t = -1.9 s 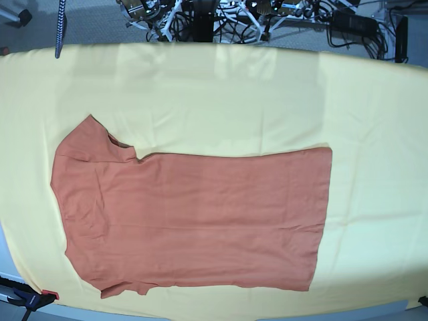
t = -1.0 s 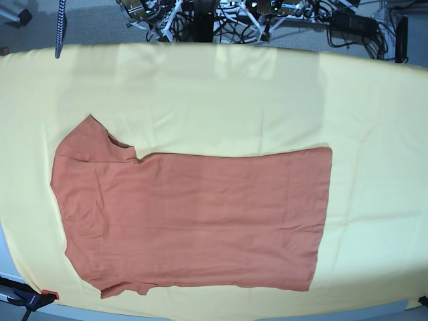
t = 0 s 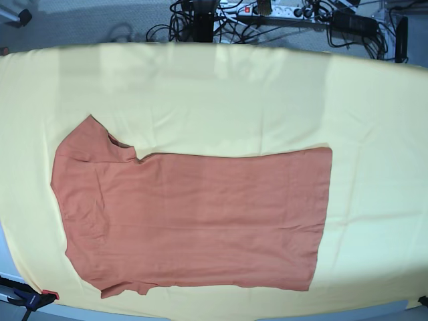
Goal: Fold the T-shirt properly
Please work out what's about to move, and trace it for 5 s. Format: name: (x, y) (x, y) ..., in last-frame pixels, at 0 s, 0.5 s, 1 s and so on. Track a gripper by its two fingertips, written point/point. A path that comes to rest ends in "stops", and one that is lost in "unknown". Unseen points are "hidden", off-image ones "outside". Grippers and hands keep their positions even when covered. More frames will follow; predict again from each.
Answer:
reddish-brown T-shirt: (187, 216) (187, 216) (187, 216) (187, 216) (187, 216) (187, 216) (186, 217) (186, 217) (186, 218) (185, 209) (184, 190)
robot's left gripper: outside outside (331, 50)/(331, 50) (339, 110)/(339, 110) (340, 131)/(327, 109) (321, 153)/(315, 130) (318, 171)/(315, 151) (317, 164)/(317, 163) (317, 164)/(316, 163) (318, 156)/(317, 154) (330, 131)/(329, 129)
robot's right gripper: outside outside (80, 25)/(80, 25) (104, 95)/(102, 95) (124, 110)/(101, 126) (115, 112)/(93, 128) (109, 112)/(88, 127) (99, 107)/(79, 125) (98, 121)/(82, 136) (79, 120)/(78, 121) (73, 93)/(72, 95)

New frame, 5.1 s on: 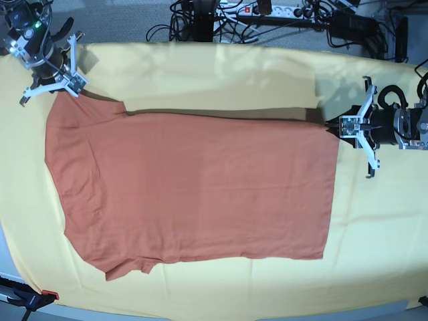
reddish-brown T-shirt: (183, 185) (179, 156) (177, 142) (178, 145) (179, 150) (182, 162) (182, 167) stops
robot's left gripper: (328, 127)/(328, 125) (323, 94)/(323, 92) (328, 79)/(328, 77) (324, 82)/(324, 80) (317, 109)/(317, 107) (314, 135)/(314, 133) (318, 148)/(318, 146) (316, 146)/(315, 143) (316, 145)/(315, 143) (316, 146)/(316, 144) (332, 176)/(327, 149)
robot's right gripper: (71, 86)/(69, 88) (60, 54)/(59, 56) (60, 36)/(59, 38) (72, 69)/(71, 71) (73, 112)/(72, 114) (70, 141)/(69, 142) (74, 148)/(72, 149) (70, 157)/(69, 158) (69, 158)/(67, 160) (67, 163)/(65, 164) (73, 159)/(52, 171)

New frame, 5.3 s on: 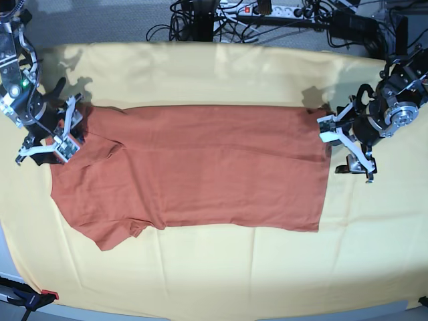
reddish-brown T-shirt: (183, 168) (183, 168) (183, 168) (183, 166) (182, 160) (181, 147) (180, 138) (179, 132) stops
robot's left gripper: (336, 173)/(332, 147) (331, 140)/(332, 111) (327, 139)/(327, 111) (320, 125)/(320, 123) (328, 122)/(328, 120) (331, 103)/(331, 101) (339, 97)/(339, 95) (340, 94)/(340, 91) (350, 108)/(354, 87) (369, 190)/(359, 173) (354, 184)/(343, 185)
robot's right gripper: (82, 143)/(63, 161) (61, 101)/(48, 119) (58, 108)/(46, 124) (55, 113)/(51, 118) (51, 106)/(50, 108) (49, 86)/(47, 88) (39, 80)/(38, 83) (36, 72)/(35, 74) (28, 68)/(17, 90) (30, 115)/(16, 136) (37, 122)/(21, 143)

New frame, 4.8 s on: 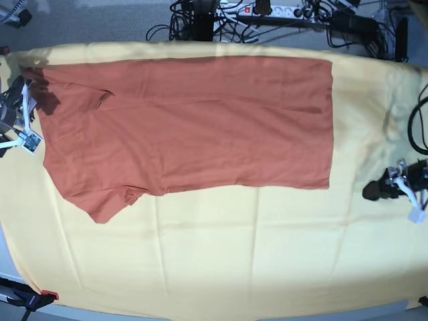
reddish-brown T-shirt: (179, 129) (179, 129) (181, 131) (185, 135) (185, 135) (185, 135) (185, 137) (187, 146) (186, 150) (186, 153) (188, 149)
robot's left gripper: (374, 199)/(364, 197) (328, 187)/(318, 187) (307, 186)/(306, 186) (309, 198)/(309, 198) (309, 198)/(308, 198) (308, 199)/(308, 199) (308, 199)/(308, 199) (315, 213)/(315, 213) (313, 218)/(312, 218) (306, 222)/(305, 222) (308, 207)/(308, 206)
robot's right gripper: (33, 119)/(17, 139) (36, 122)/(21, 143) (59, 130)/(41, 149) (69, 188)/(48, 198) (65, 204)/(47, 204) (82, 199)/(66, 200) (77, 204)/(75, 204) (68, 205)/(66, 205) (65, 211)/(64, 211) (65, 214)/(64, 215) (62, 205)/(60, 205)

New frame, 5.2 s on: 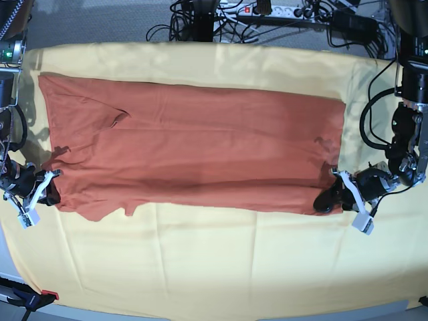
reddish-brown T-shirt: (189, 148) (189, 148) (189, 144) (188, 138) (187, 133) (186, 130) (186, 129) (185, 129) (185, 129) stops
robot's left gripper: (317, 208)/(316, 207) (315, 211)/(315, 211) (316, 201)/(315, 200) (327, 185)/(327, 185) (325, 176)/(324, 176) (324, 152)/(316, 143) (325, 163)/(316, 154) stops
robot's right gripper: (61, 206)/(60, 206) (67, 206)/(65, 207) (62, 198)/(60, 199) (64, 186)/(63, 187) (64, 169)/(62, 170) (71, 172)/(54, 181) (100, 183)/(83, 191) (98, 187)/(93, 188) (97, 188)/(96, 188) (96, 165)/(95, 166) (93, 156)/(92, 157)

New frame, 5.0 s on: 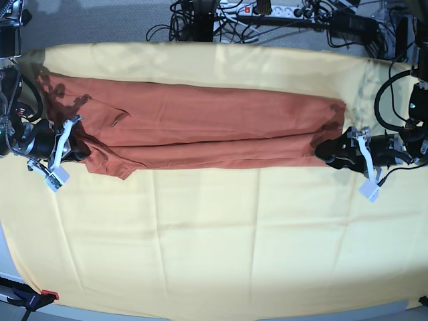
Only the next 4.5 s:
robot's left gripper: (326, 162)/(317, 153) (326, 162)/(317, 153) (326, 162)/(317, 153) (326, 162)/(317, 153) (326, 162)/(317, 153) (327, 161)/(317, 152) (327, 161)/(317, 152) (330, 161)/(321, 151) (373, 184)/(363, 175) (405, 195)/(394, 189)
robot's right gripper: (93, 156)/(92, 157) (95, 147)/(81, 160) (101, 158)/(85, 170) (108, 165)/(91, 175) (102, 179)/(101, 180) (115, 153)/(114, 154) (101, 124)/(100, 126) (92, 117)/(81, 132) (95, 132)/(78, 153) (108, 126)/(107, 127)

